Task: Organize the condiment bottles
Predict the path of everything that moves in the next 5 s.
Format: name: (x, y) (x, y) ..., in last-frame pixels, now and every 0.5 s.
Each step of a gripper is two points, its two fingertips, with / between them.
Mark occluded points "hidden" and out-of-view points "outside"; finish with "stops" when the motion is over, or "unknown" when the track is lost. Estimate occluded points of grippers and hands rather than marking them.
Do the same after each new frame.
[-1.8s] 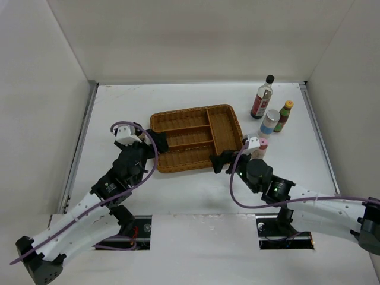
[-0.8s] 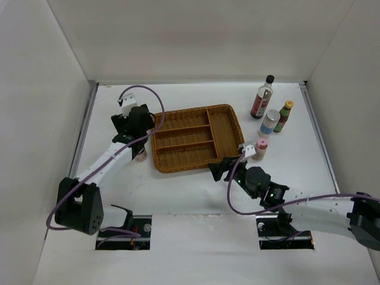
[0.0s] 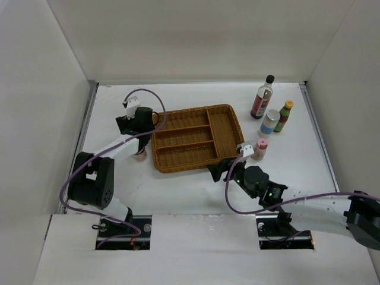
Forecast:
pink-capped spice shaker: (260, 149) (260, 149) (260, 149) (260, 149) hidden hidden (260, 149) (259, 152) (259, 154) (258, 159) (256, 166)
robot's left gripper: (126, 130)/(143, 124) (128, 127)/(140, 123) (138, 99)/(150, 95) (161, 110)/(172, 109) (156, 118)/(175, 115) (156, 123)/(178, 119) (160, 141)/(179, 138) (165, 141)/(183, 139) stops
robot's right gripper: (208, 164)/(222, 159) (209, 163)/(223, 157) (209, 161)/(224, 157) (210, 160)/(225, 156) (211, 159)/(226, 155) (237, 137)/(251, 140) (258, 137)/(276, 145) (254, 136)/(269, 141) (256, 143)/(272, 149) (255, 154)/(264, 159) (256, 150)/(271, 158)

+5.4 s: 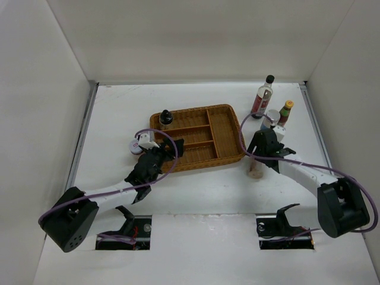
pink-capped spice shaker: (256, 167) (255, 167) (254, 165) (253, 163) (254, 155) (242, 136) (212, 124) (202, 128) (203, 130) (200, 129) (199, 122)
robot's left gripper: (165, 142)/(182, 139) (161, 140)/(178, 137) (159, 139)/(176, 135) (159, 139)/(176, 135) (160, 140)/(177, 136) (167, 141)/(183, 139) (190, 143)/(204, 147) (195, 139)/(212, 145) (191, 137)/(209, 142) (187, 134)/(206, 139) (169, 133)/(189, 134)
robot's right gripper: (250, 151)/(266, 158) (249, 150)/(263, 155) (250, 152)/(264, 157) (250, 151)/(259, 154) (255, 140)/(265, 144) (243, 118)/(253, 121) (210, 105)/(219, 107) (201, 113)/(210, 114) (205, 121)/(213, 122) (205, 120)/(213, 122) (201, 106)/(209, 108)

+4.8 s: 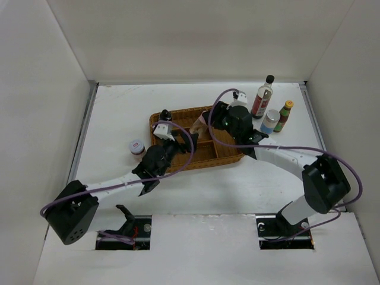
white-lidded short jar: (138, 150) (138, 150) hidden hidden hidden hidden hidden hidden hidden hidden (166, 137)
pink-capped spice shaker: (199, 125) (197, 115) stops
robot's left gripper: (178, 131)/(197, 133) (159, 137)/(178, 136) (149, 144)/(168, 140) (129, 148)/(148, 139) (126, 147)/(146, 137) (125, 150)/(144, 142) (125, 144)/(138, 139) (150, 121)/(164, 118) (157, 127)/(170, 125) (159, 134)/(179, 132) (143, 134)/(164, 127)
robot's right gripper: (204, 113)/(212, 115) (199, 102)/(208, 103) (197, 108)/(206, 107) (195, 113)/(211, 112) (208, 113)/(226, 114) (223, 143)/(238, 142) (224, 144)/(238, 143) (224, 145)/(238, 144) (224, 145)/(238, 144) (226, 144)/(238, 144) (247, 112)/(264, 118)

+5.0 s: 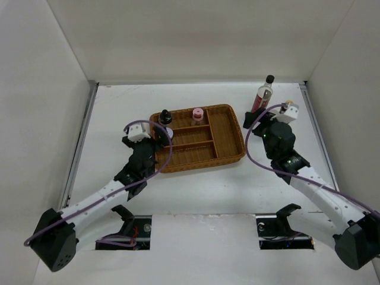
silver-lidded jar with blue label: hidden (269, 123) (266, 123) (247, 122) (203, 125) (198, 128) stops
tall bottle with red label: (262, 99) (262, 99) (262, 99) (262, 99) (262, 99) (262, 99) (262, 99) (262, 99) (262, 99) (249, 88) (229, 94)
robot's left gripper: (143, 134)/(164, 127) (135, 152)/(153, 143) (138, 151)/(156, 142) (137, 150)/(155, 141) (137, 149)/(155, 140) (137, 149)/(155, 140) (138, 149)/(155, 140) (137, 149)/(154, 140) (134, 151)/(150, 141) stops
robot's right gripper: (248, 112)/(264, 118) (263, 109)/(281, 117) (267, 115)/(280, 120) (240, 107)/(254, 109) (198, 118)/(212, 116) (190, 124)/(204, 121) (216, 93)/(236, 94) (260, 74)/(280, 80) (264, 81)/(271, 82) (250, 66)/(258, 66) (227, 72)/(235, 72)

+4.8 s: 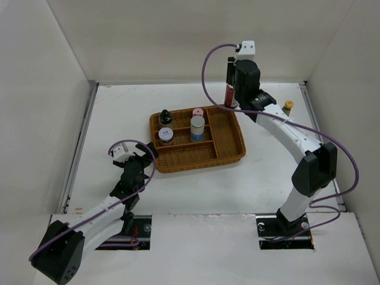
tall bottle with red label: (233, 88) (222, 106) stops
yellow-capped sauce bottle: (282, 117) (282, 117) (282, 117) (282, 117) (282, 117) (282, 117) (267, 117) (239, 123) (229, 136) stops
robot's right gripper: (233, 67)/(241, 67) (220, 87)/(228, 87) (213, 92)/(226, 92) (223, 85)/(244, 88) (284, 94)/(303, 104) (285, 106)/(294, 110) (274, 100)/(283, 103) (234, 111)/(244, 112) (226, 125)/(234, 125) (224, 124)/(240, 124) (253, 117)/(272, 124)

